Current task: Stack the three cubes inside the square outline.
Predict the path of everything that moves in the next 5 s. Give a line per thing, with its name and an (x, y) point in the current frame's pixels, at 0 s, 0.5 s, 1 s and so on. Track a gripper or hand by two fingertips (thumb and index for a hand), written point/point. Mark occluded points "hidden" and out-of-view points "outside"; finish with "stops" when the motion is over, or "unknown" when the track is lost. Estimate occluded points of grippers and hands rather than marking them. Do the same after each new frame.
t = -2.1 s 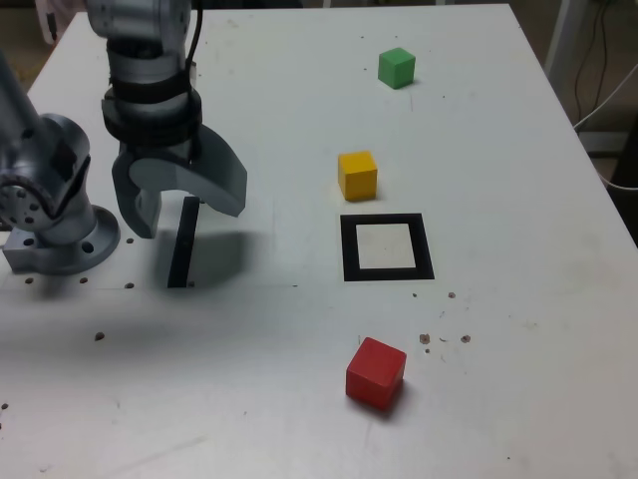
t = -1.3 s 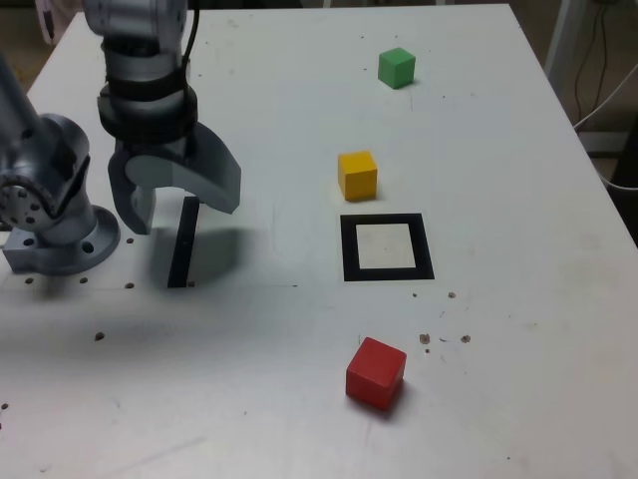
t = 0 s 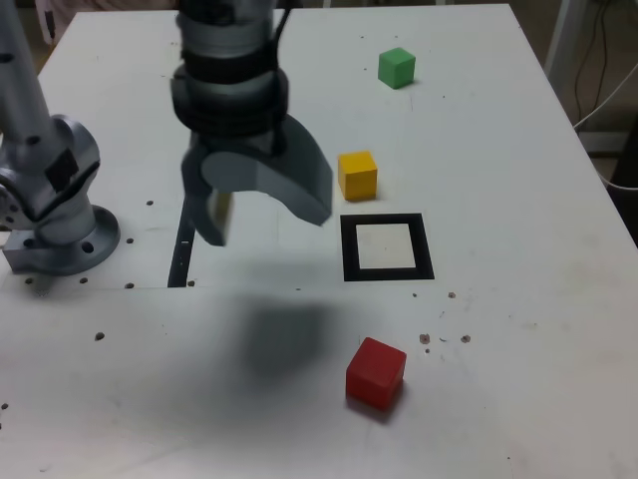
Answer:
red cube: (376, 373) (376, 373) (376, 373) (376, 373) (376, 373) (376, 373) (376, 373) (372, 371) (369, 369) (370, 367) (377, 349)
human hand: outside outside outside outside outside outside outside outside (39, 88)/(72, 65) (62, 88)/(80, 72) (66, 88)/(83, 73)
gripper: (323, 235)/(228, 227) (358, 290)/(257, 271) (373, 336)/(267, 309) (392, 358)/(286, 327) (407, 395)/(307, 359) (422, 412)/(328, 370) (421, 421)/(339, 374) (399, 401)/(337, 364) (385, 388)/(342, 362) (376, 380)/(355, 368) (383, 370)/(364, 360)

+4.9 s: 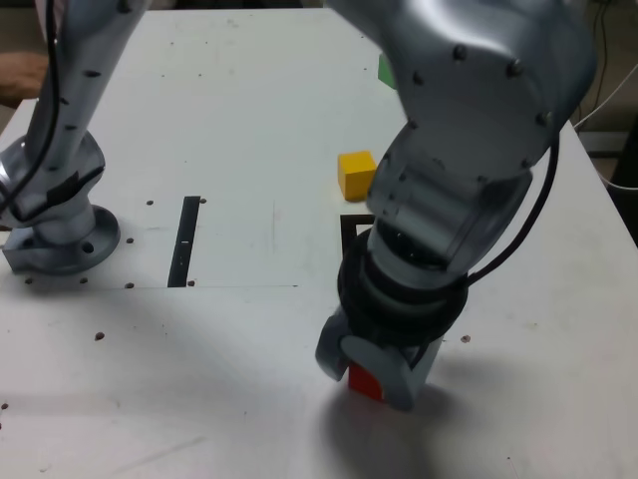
red cube: (377, 364) (378, 286) (370, 229) (374, 222) (381, 230) (386, 237) stops
human hand: (65, 88)/(82, 73) (72, 88)/(86, 72) (88, 88)/(94, 71) (84, 88)/(91, 73) (77, 90)/(86, 74) (74, 92)/(84, 76) (74, 92)/(84, 76) (82, 88)/(91, 73) (72, 92)/(84, 78) (62, 96)/(78, 84) (51, 96)/(67, 83)
gripper: (379, 375)/(360, 364) (383, 296)/(362, 288) (372, 233)/(352, 229) (379, 230)/(361, 226) (384, 235)/(365, 231) (397, 247)/(370, 242) (443, 260)/(360, 243) (446, 234)/(359, 219) (424, 181)/(333, 173) (384, 163)/(303, 156) (384, 171)/(313, 163)

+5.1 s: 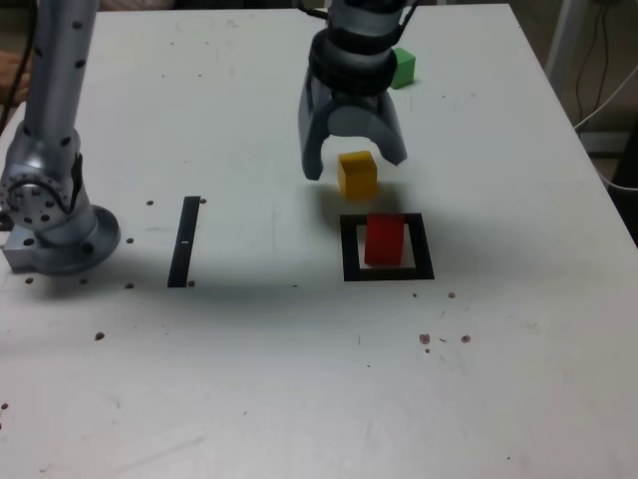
yellow cube: (357, 176) (357, 176) (355, 176) (358, 174) (362, 171) (365, 169) (367, 167) (370, 194) (380, 207) stops
human hand: (48, 96)/(64, 82) (42, 96)/(58, 80) (42, 96)/(58, 80) (42, 96)/(58, 80) (42, 96)/(58, 80) (42, 96)/(58, 80) (41, 96)/(57, 80) (36, 96)/(50, 80) outside outside outside
gripper: (386, 175)/(317, 166) (378, 187)/(323, 179) (374, 191)/(327, 184) (372, 192)/(337, 187) (376, 195)/(349, 192) (376, 163)/(349, 159) (381, 187)/(351, 182) (384, 215)/(353, 209) (396, 228)/(364, 222) (399, 227)/(364, 220) (404, 233)/(362, 224)

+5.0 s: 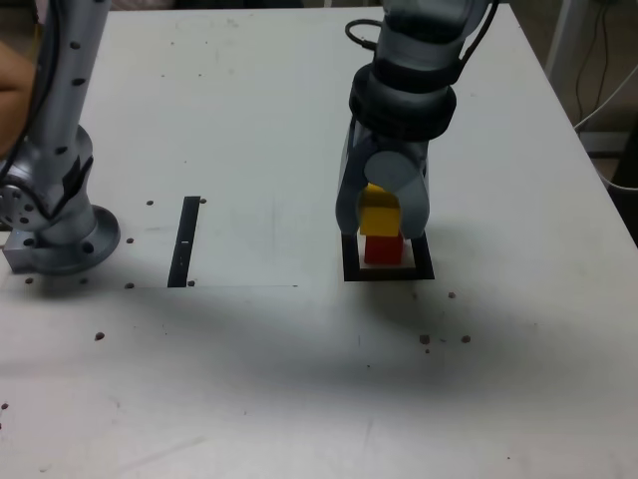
gripper: (404, 233)/(362, 224) (410, 237)/(366, 228) (448, 238)/(362, 221) (461, 213)/(366, 198) (457, 143)/(367, 129) (436, 89)/(356, 78) (429, 60)/(355, 53) (435, 46)/(367, 43) (426, 51)/(365, 56) (429, 57)/(375, 68) (424, 62)/(378, 73)

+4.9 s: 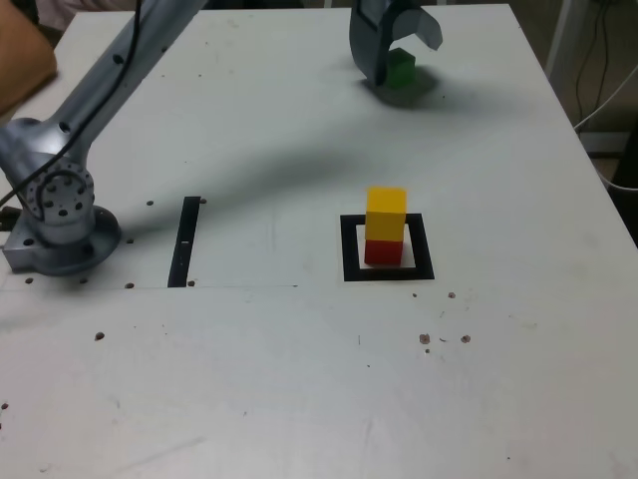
green cube: (397, 68) (397, 68) (398, 68) (401, 68) (407, 59) (412, 57) (396, 64) (372, 98) (371, 132) (386, 155) (383, 168)
gripper: (425, 63)/(377, 73) (411, 69)/(380, 78) (409, 68)/(385, 75) (402, 66)/(385, 72) (415, 60)/(397, 65) (441, 71)/(418, 71) (416, 70)/(389, 67) (386, 107)/(355, 104) (390, 142)/(358, 138) (401, 167)/(369, 165) (403, 175)/(371, 173)

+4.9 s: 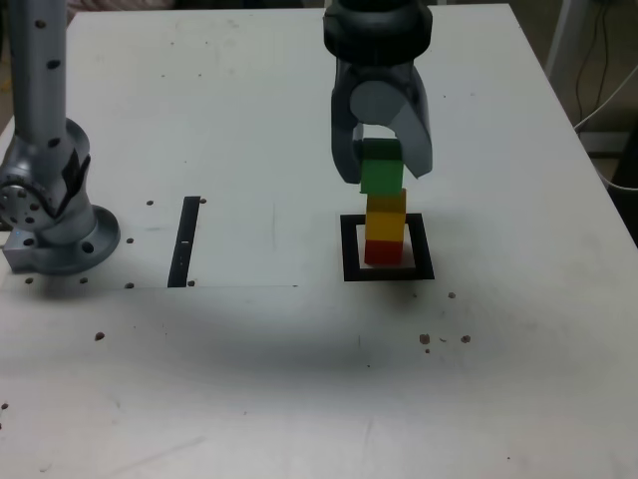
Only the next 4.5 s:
green cube: (382, 166) (387, 180) (386, 182) (390, 183) (385, 171) (384, 176) (386, 184) (389, 188) stops
gripper: (401, 174)/(369, 173) (405, 185)/(374, 184) (404, 187)/(374, 186) (409, 188)/(378, 187) (405, 179)/(374, 178) (406, 181)/(374, 181) (414, 191)/(377, 190) (459, 190)/(369, 187) (464, 186)/(368, 182) (439, 161)/(340, 160)

